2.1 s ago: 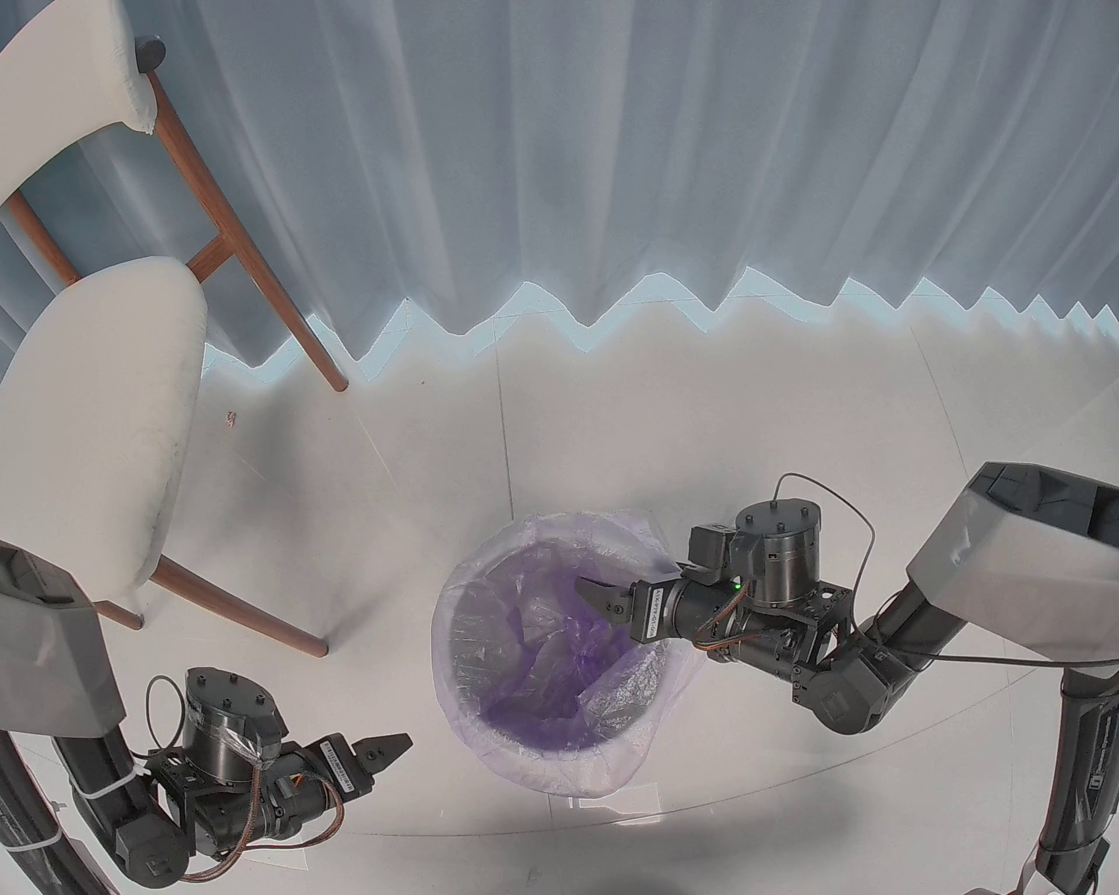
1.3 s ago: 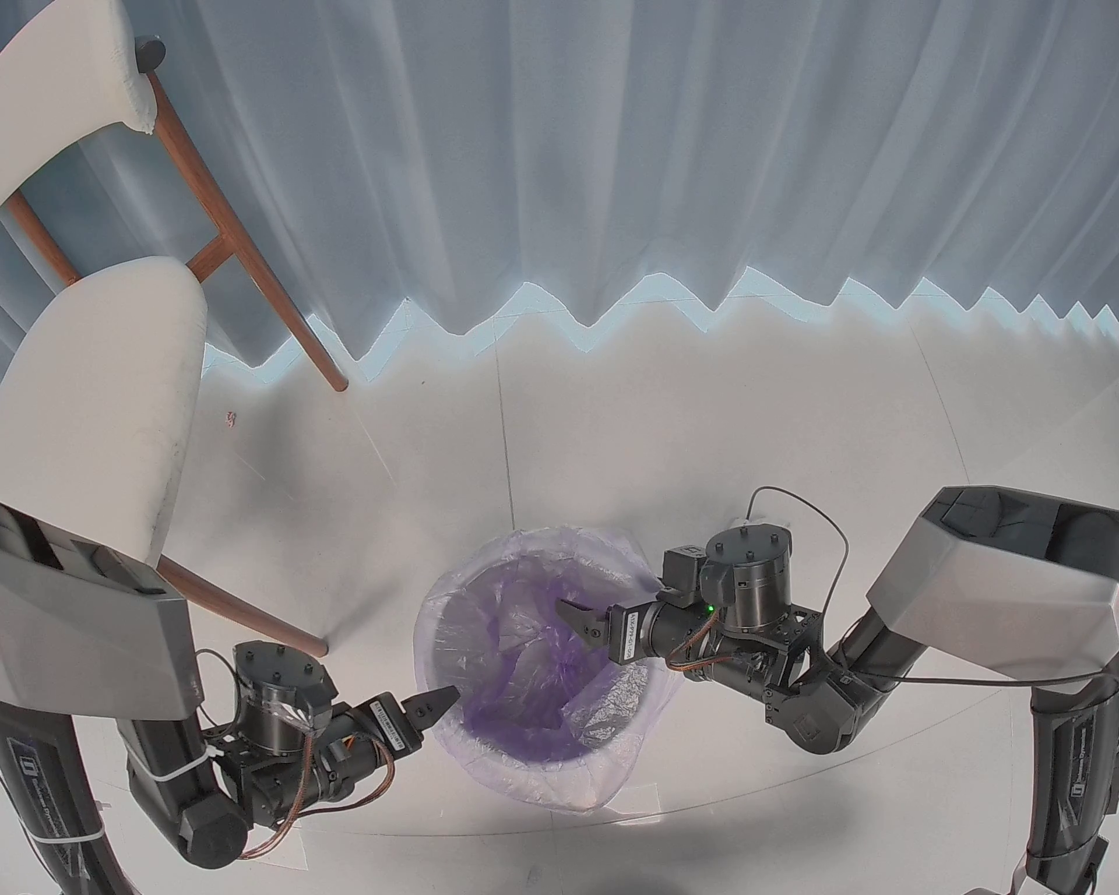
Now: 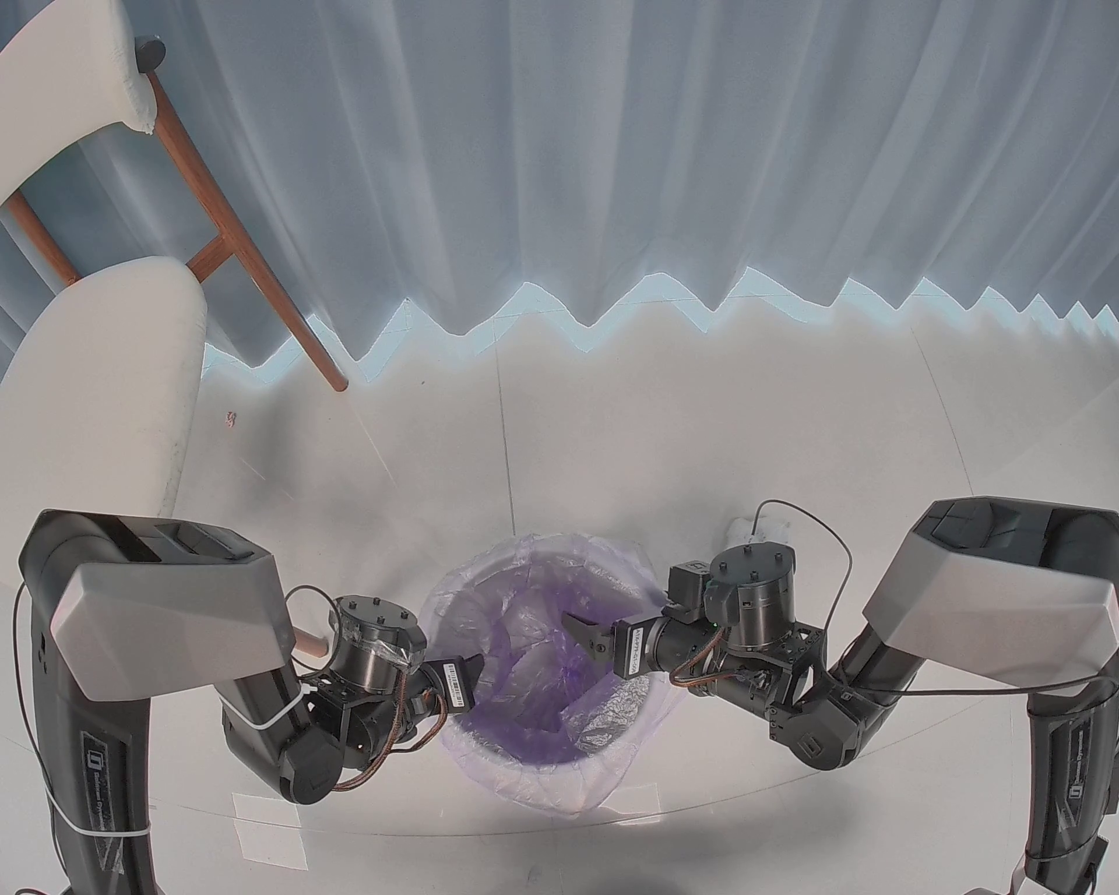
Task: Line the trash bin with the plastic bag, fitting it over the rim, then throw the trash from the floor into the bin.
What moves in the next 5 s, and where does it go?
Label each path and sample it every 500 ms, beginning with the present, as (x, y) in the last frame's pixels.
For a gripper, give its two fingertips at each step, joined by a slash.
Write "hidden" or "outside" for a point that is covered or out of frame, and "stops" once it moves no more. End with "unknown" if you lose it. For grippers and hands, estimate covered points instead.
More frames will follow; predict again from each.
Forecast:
purple plastic bag: (547, 673) (547, 671) (556, 663) (565, 655) (574, 649) stops
robot's left gripper: (421, 662)/(478, 657) (436, 656)/(446, 655) (429, 659)/(439, 657) (425, 663)/(435, 661) stops
robot's right gripper: (567, 622)/(642, 601) (571, 611)/(646, 592) (624, 563)/(693, 563) (661, 547)/(725, 551) (694, 525)/(753, 533) (696, 514)/(743, 529) (714, 496)/(745, 528) (730, 503)/(758, 535) (728, 514)/(757, 545) (724, 513)/(758, 540) (718, 537)/(721, 539)

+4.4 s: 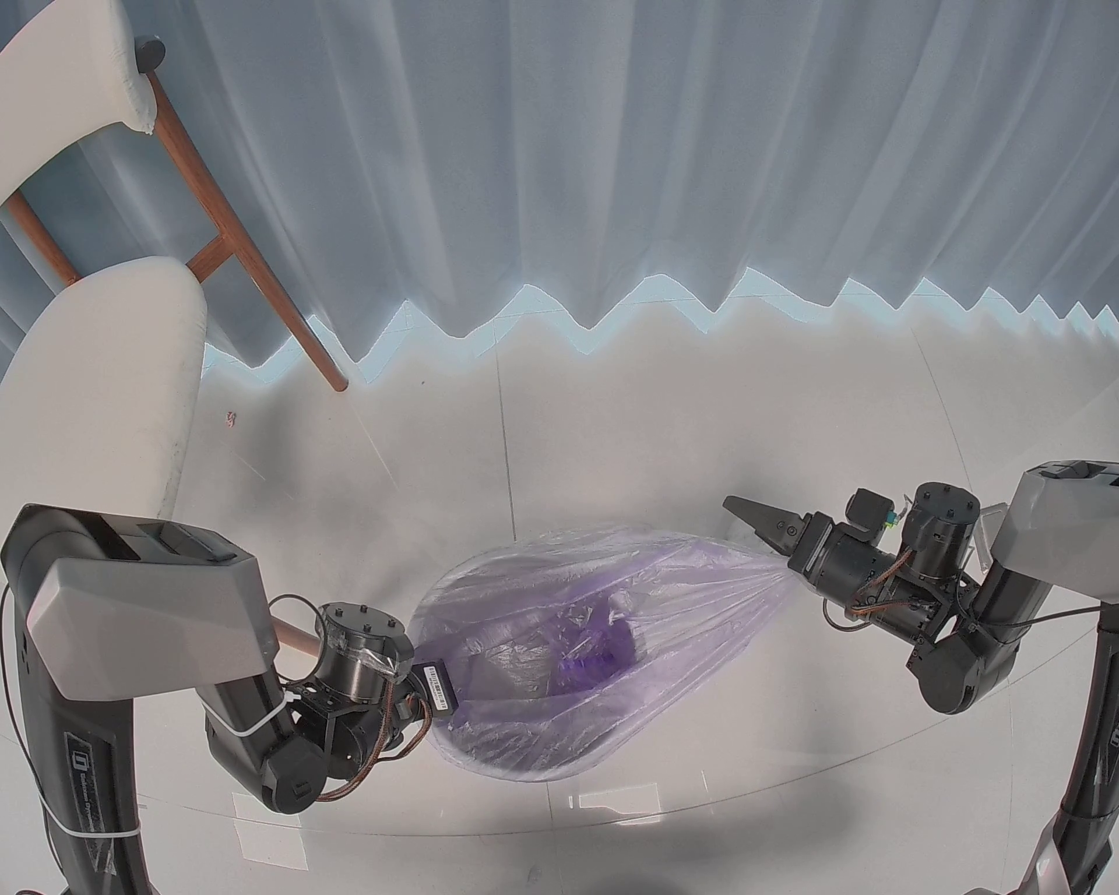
round trash bin: (530, 664) (529, 666) (528, 667) (528, 667) (528, 664) (517, 653) (503, 648) (491, 650) stops
purple plastic bag: (584, 649) (581, 650) (579, 651) (578, 651) (581, 649) (569, 636) (551, 633) (534, 638) stops
robot's left gripper: (423, 666)/(433, 665) (423, 666)/(433, 664) (423, 667)/(432, 665) (422, 669)/(432, 667) (421, 670)/(431, 668) (421, 662)/(431, 660) (375, 651)/(449, 625) (354, 669)/(426, 638) (310, 661)/(379, 627) (271, 634)/(326, 600) (225, 601)/(268, 572)
robot's right gripper: (727, 511)/(757, 539) (716, 534)/(729, 541) (719, 533)/(723, 535) (718, 513)/(753, 546) (745, 525)/(783, 545) (752, 528)/(790, 548) (764, 567)/(808, 580) (714, 644)/(770, 650) (664, 665)/(726, 673) (705, 561)/(759, 591) (686, 546)/(743, 572)

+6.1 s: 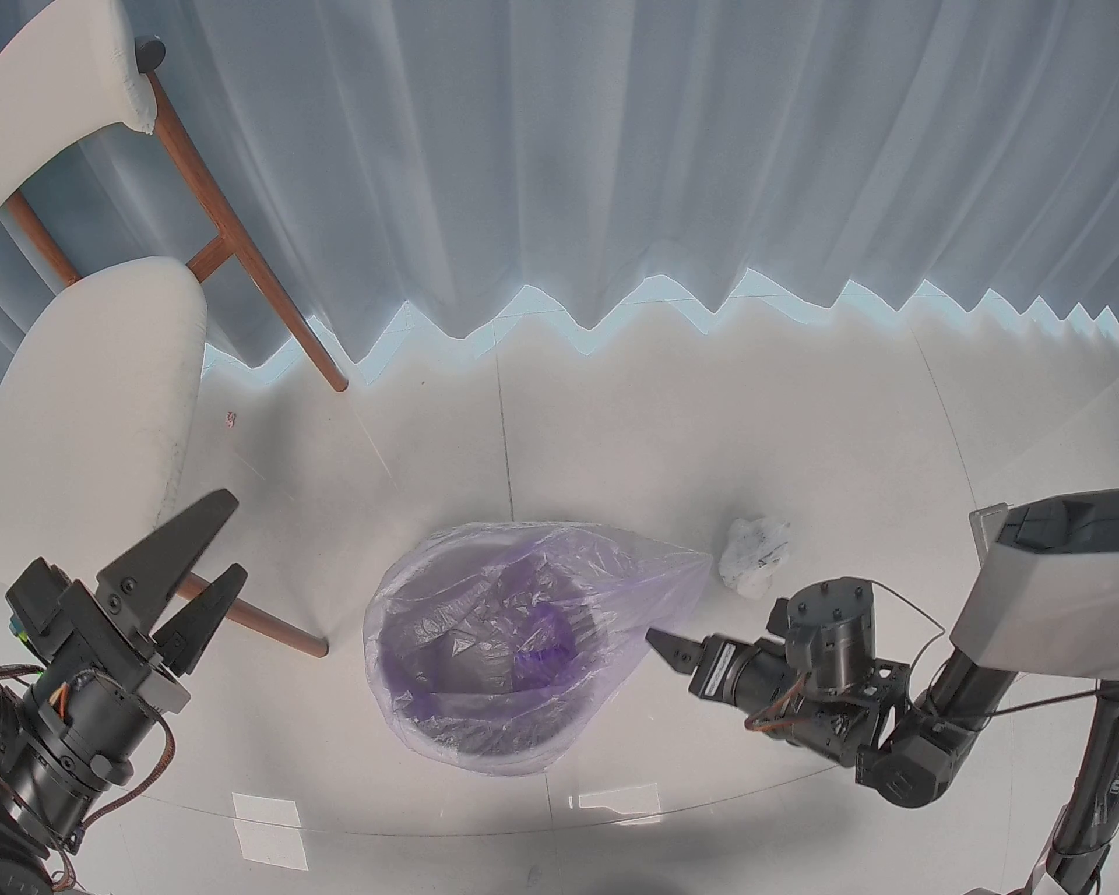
round trash bin: (491, 650) (491, 650) (493, 651) (504, 653) (535, 636) (568, 615) stops
purple plastic bag: (521, 642) (521, 642) (522, 642) (530, 641) (554, 615) (581, 586) stops
robot's left gripper: (235, 569)/(220, 500) (286, 600)/(276, 564) (280, 651)/(288, 642) (271, 654)/(279, 645) (273, 657)/(283, 648) (279, 673)/(293, 666) (280, 672)/(304, 673) (341, 764)/(405, 769) (393, 784)/(466, 779) (447, 801)/(520, 794) (479, 747)/(550, 731)
robot's right gripper: (649, 639)/(721, 657) (578, 705)/(663, 714) (566, 678)/(649, 691) (592, 666)/(606, 667) (632, 599)/(644, 595) (648, 567)/(677, 559) (637, 560)/(715, 548) (681, 556)/(758, 554) (729, 553)/(802, 557) (765, 532)/(831, 549) (769, 522)/(834, 542)

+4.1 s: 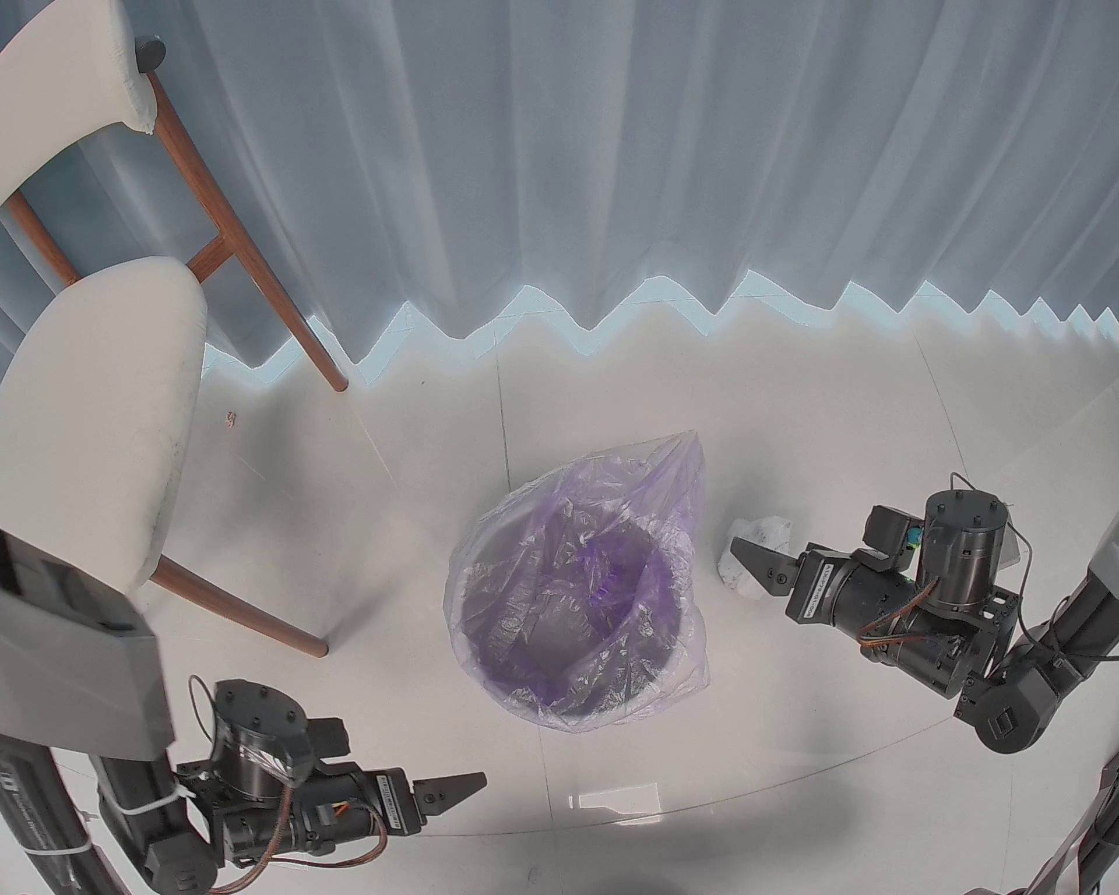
round trash bin: (572, 615) (572, 615) (572, 615) (566, 588) (563, 575) (569, 561) (573, 552) (582, 536) (590, 517) (593, 504) (597, 492)
purple plastic bag: (582, 586) (582, 586) (582, 586) (581, 570) (581, 563) (587, 551) (591, 544) (597, 527) (604, 509) (608, 498) (613, 486)
robot's left gripper: (408, 783)/(481, 777) (454, 793)/(527, 785) (478, 740)/(549, 724) (456, 710)/(521, 684) (442, 693)/(506, 666) (455, 677)/(522, 653) (445, 701)/(507, 674) (481, 669)/(543, 641) (497, 620)/(554, 590) (490, 611)/(544, 580) (484, 613)/(538, 580)
robot's right gripper: (735, 551)/(806, 557) (768, 530)/(833, 548) (770, 523)/(834, 543) (771, 529)/(836, 548) (770, 535)/(835, 553) (784, 549)/(848, 567) (804, 536)/(864, 557) (805, 546)/(865, 566) (810, 547)/(870, 568) (815, 553)/(874, 573) (819, 568)/(878, 587)

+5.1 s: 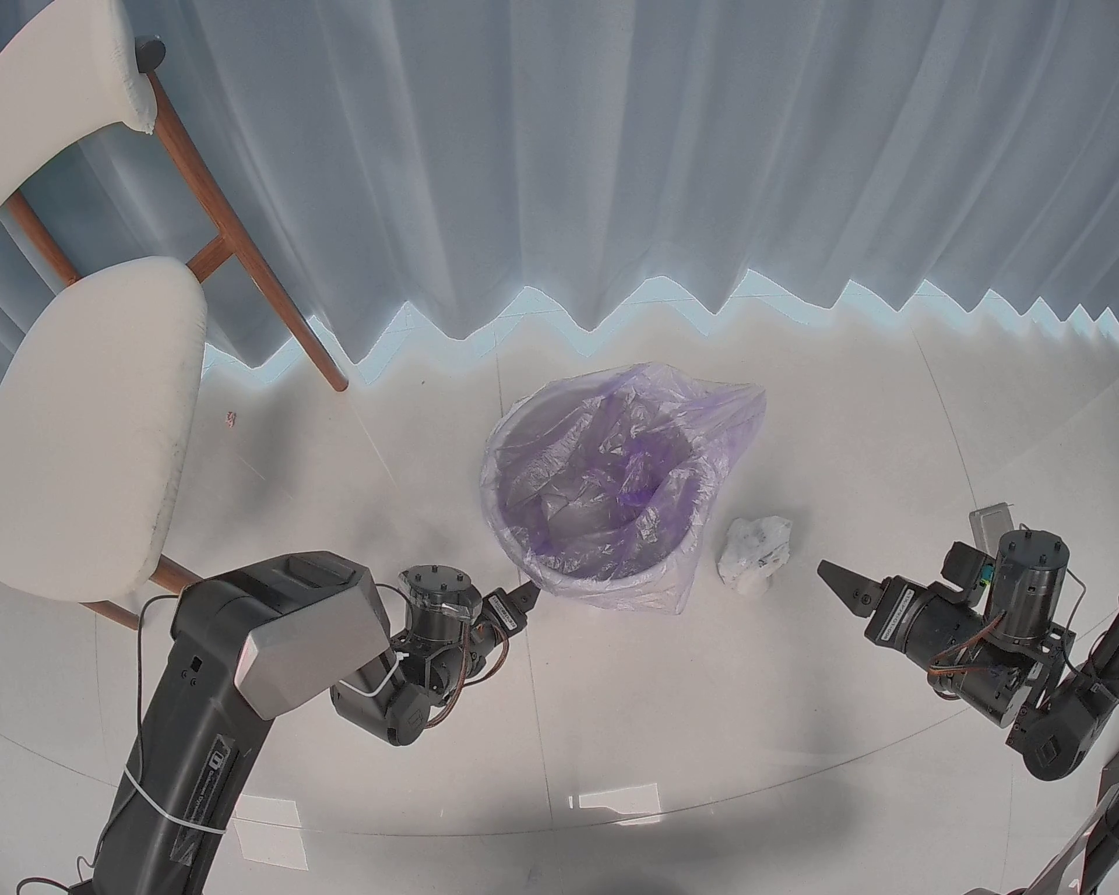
crumpled white paper: (755, 554) (755, 554) (755, 554) (755, 554) (770, 538) (815, 495) (750, 470) (686, 445) (642, 434) (631, 444) (620, 459)
robot's left gripper: (482, 612)/(536, 578) (445, 667)/(507, 634) (399, 638)/(464, 601) (371, 631)/(430, 607) (341, 624)/(400, 616) (333, 620)/(394, 612) (325, 615)/(390, 609) (300, 597)/(358, 581) (289, 591)/(344, 570) stops
robot's right gripper: (821, 573)/(880, 593) (812, 581)/(870, 604) (748, 527)/(810, 557) (758, 534)/(817, 559) (762, 558)/(786, 568) (830, 498)/(834, 501) (841, 418)/(845, 422) (710, 430)/(716, 431) (651, 447)/(657, 447) (647, 456)/(653, 457) (618, 462)/(693, 475)

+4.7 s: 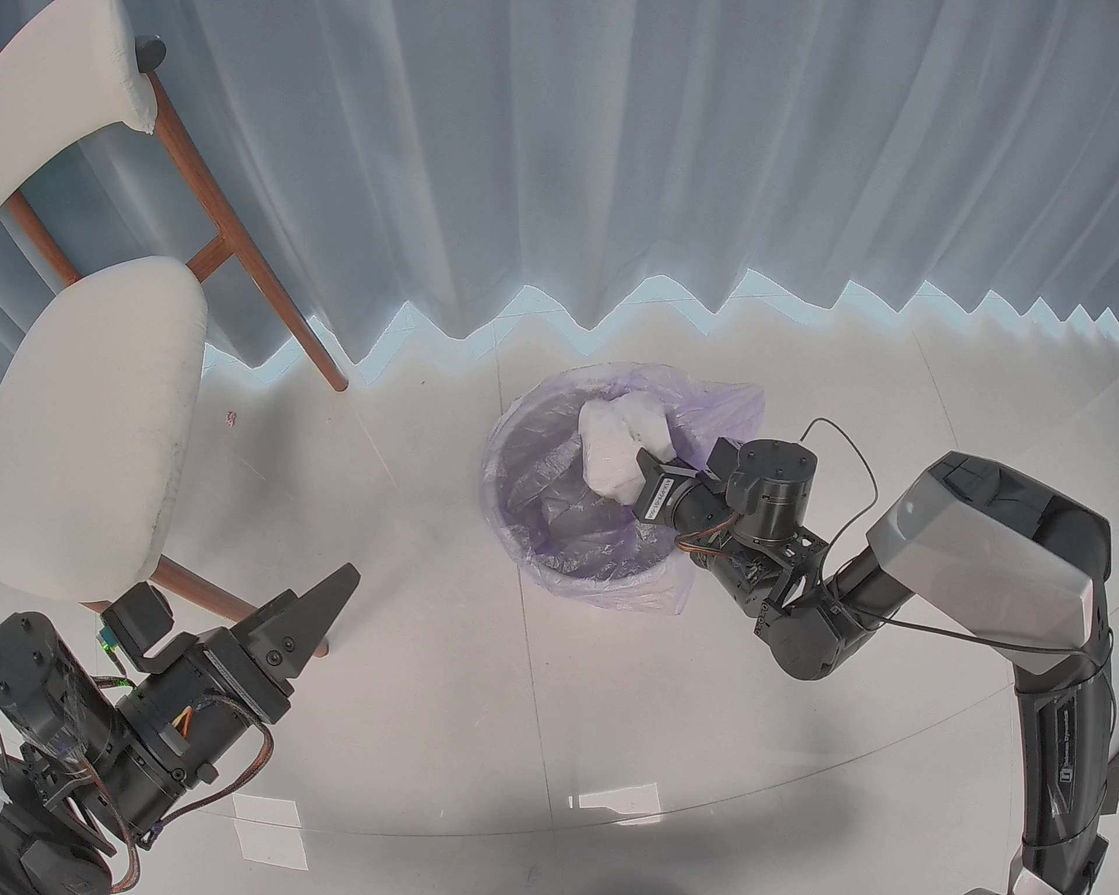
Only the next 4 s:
crumpled white paper: (626, 447) (615, 467) (605, 487) (594, 507) stops
robot's left gripper: (291, 594)/(347, 572) (291, 594)/(347, 572) (233, 556)/(284, 531) (85, 502)/(144, 485) (43, 589)/(105, 583) (86, 762)/(162, 799) (76, 756)/(151, 801) (51, 755)/(114, 771) (72, 761)/(156, 812)
robot's right gripper: (642, 457)/(661, 460) (627, 443)/(705, 460) (794, 340)/(869, 379) (1068, 409)/(1105, 427) (1082, 635)/outside (1038, 754)/(1092, 699) (1026, 774)/(1085, 719) (1036, 773)/(1096, 714) (1038, 772)/(1097, 714)

